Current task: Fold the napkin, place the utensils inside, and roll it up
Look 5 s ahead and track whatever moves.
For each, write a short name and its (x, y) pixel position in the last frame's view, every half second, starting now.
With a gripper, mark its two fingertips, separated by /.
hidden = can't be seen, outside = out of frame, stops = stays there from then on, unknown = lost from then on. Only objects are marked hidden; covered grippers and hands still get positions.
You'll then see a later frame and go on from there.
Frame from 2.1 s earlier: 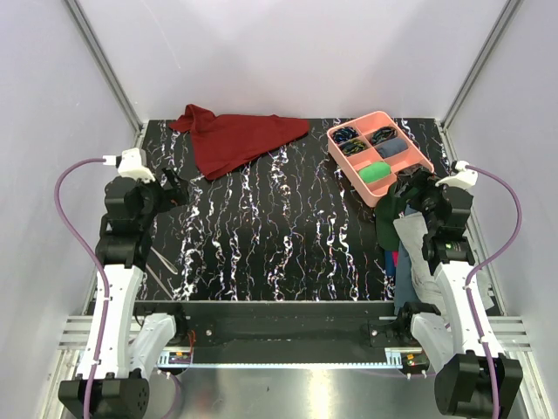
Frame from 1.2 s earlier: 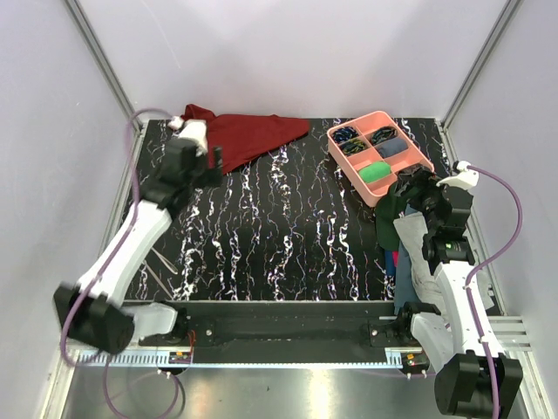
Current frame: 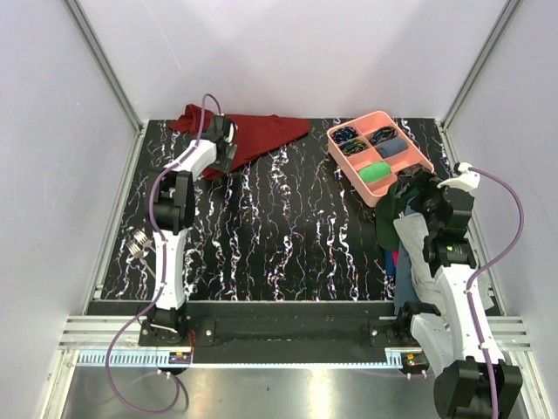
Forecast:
dark red cloth napkin: (234, 138) (234, 140) (226, 161) (217, 183) (212, 190) (208, 185) (227, 196) (224, 209) stops
left gripper: (234, 155)/(225, 173) (225, 166)/(222, 170) (202, 185)/(199, 189) (179, 204)/(176, 209) (166, 212)/(163, 217) (160, 212)/(157, 217) (158, 210)/(155, 215) (162, 212)/(159, 217) stops
right gripper: (398, 192)/(412, 173) (398, 191)/(411, 172) (350, 194)/(360, 170) (301, 196)/(309, 168) (280, 185)/(285, 162) (282, 160)/(283, 153) (290, 151)/(290, 121) (278, 220)/(276, 188) (269, 234)/(263, 201) (261, 255)/(251, 223) (255, 282)/(241, 256)

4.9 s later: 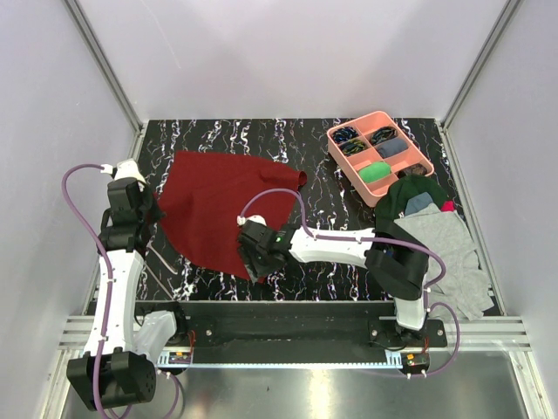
dark red cloth napkin: (223, 209) (223, 209) (223, 209) (224, 210) (231, 199) (188, 183) (208, 210) (236, 215) (255, 214) stops
left gripper: (163, 212)/(160, 217) (164, 212)/(161, 217) (165, 212)/(162, 217) (166, 212)/(163, 217) (159, 188)/(158, 194) (123, 139)/(123, 146) (98, 130)/(98, 138) (149, 121)/(151, 141) (191, 110)/(195, 141) (177, 144)/(184, 176) (161, 171)/(172, 201)
right gripper: (255, 281)/(242, 254) (254, 285)/(240, 259) (250, 286)/(240, 266) (254, 280)/(249, 275) (279, 254)/(275, 249) (299, 197)/(297, 191) (327, 149)/(326, 143) (314, 151)/(311, 133) (295, 162)/(289, 134) (250, 226)/(236, 198) (221, 267)/(202, 243)

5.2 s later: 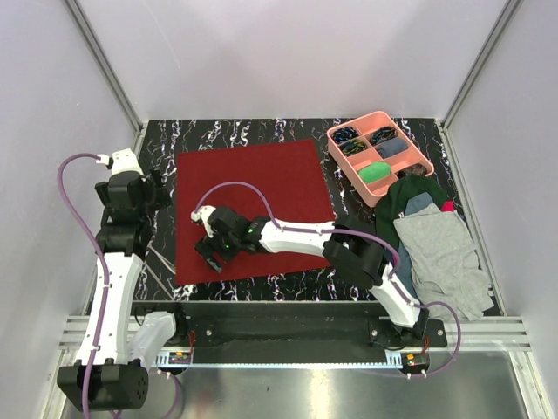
dark red cloth napkin: (255, 214) (256, 209) (261, 204) stops
right gripper: (219, 271)/(198, 247) (229, 258)/(212, 232) (242, 250)/(226, 224) (228, 264)/(213, 244) (213, 279)/(199, 265) (199, 293)/(187, 284) (200, 293)/(189, 283) (201, 292)/(191, 283) (201, 290)/(193, 283) (207, 284)/(202, 279) (234, 248)/(229, 243)

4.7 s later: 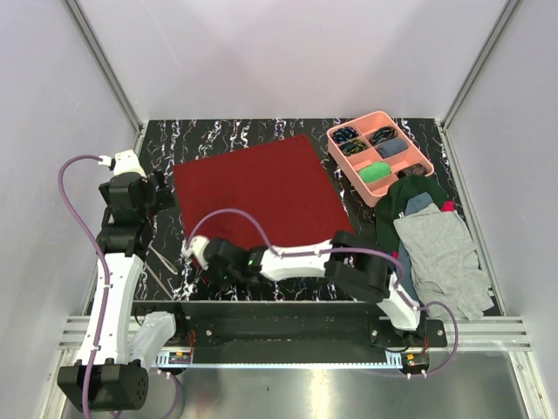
dark red cloth napkin: (261, 208) (262, 204) (272, 199) (279, 193) (283, 187) (284, 185) (285, 183) (286, 181) (286, 180) (287, 179) (287, 175)
right gripper: (212, 282)/(207, 277) (246, 230)/(241, 225) (264, 203)/(259, 198) (280, 178)/(275, 174) (291, 159)/(286, 154) (296, 150)/(292, 145) (300, 147)/(295, 143) (302, 144)/(297, 140) (302, 143)/(298, 139) (302, 139)/(298, 134) (301, 132)/(297, 128)

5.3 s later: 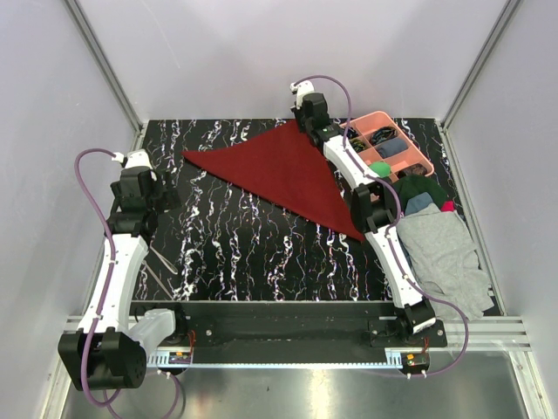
silver fork: (156, 252) (156, 252) (156, 252) (156, 252) (157, 251) (159, 247) (181, 243) (213, 238) (240, 230) stops
left gripper: (167, 172)/(179, 204) (168, 173)/(179, 204) (169, 180)/(178, 210) (169, 219)/(157, 242) (164, 234)/(150, 248) (158, 235)/(151, 242) (177, 232)/(172, 237) (211, 227)/(205, 232) (236, 217)/(228, 226) (201, 193)/(185, 220) (165, 165)/(182, 193)
right gripper: (301, 129)/(296, 124) (297, 143)/(290, 125) (289, 163)/(283, 134) (300, 180)/(302, 146) (304, 187)/(308, 152) (304, 189)/(309, 153) (304, 190)/(308, 154) (301, 197)/(304, 161) (293, 211)/(293, 177) (272, 228)/(265, 197) (247, 240)/(234, 215)

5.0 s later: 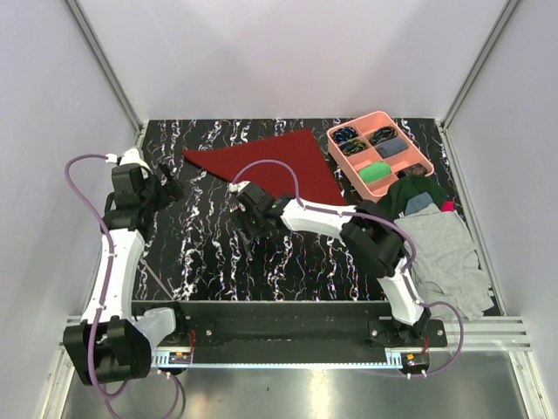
silver fork: (241, 230) (241, 230) (241, 230) (245, 231) (271, 207) (277, 176) stops
left gripper: (165, 165)/(182, 193) (165, 167)/(183, 197) (166, 168)/(183, 198) (166, 168)/(183, 198) (166, 168)/(184, 198) (168, 168)/(185, 198) (169, 168)/(186, 199) (169, 168)/(186, 199) (162, 180)/(176, 208) (154, 232)/(141, 249) (149, 251)/(138, 262)
right gripper: (248, 240)/(235, 216) (246, 235)/(232, 214) (244, 231)/(232, 216) (243, 228)/(236, 221) (267, 207)/(263, 201) (277, 177)/(272, 172) (276, 178)/(271, 172) (279, 179)/(270, 170) (278, 179)/(260, 162) (275, 159)/(261, 131) (282, 168)/(269, 140)

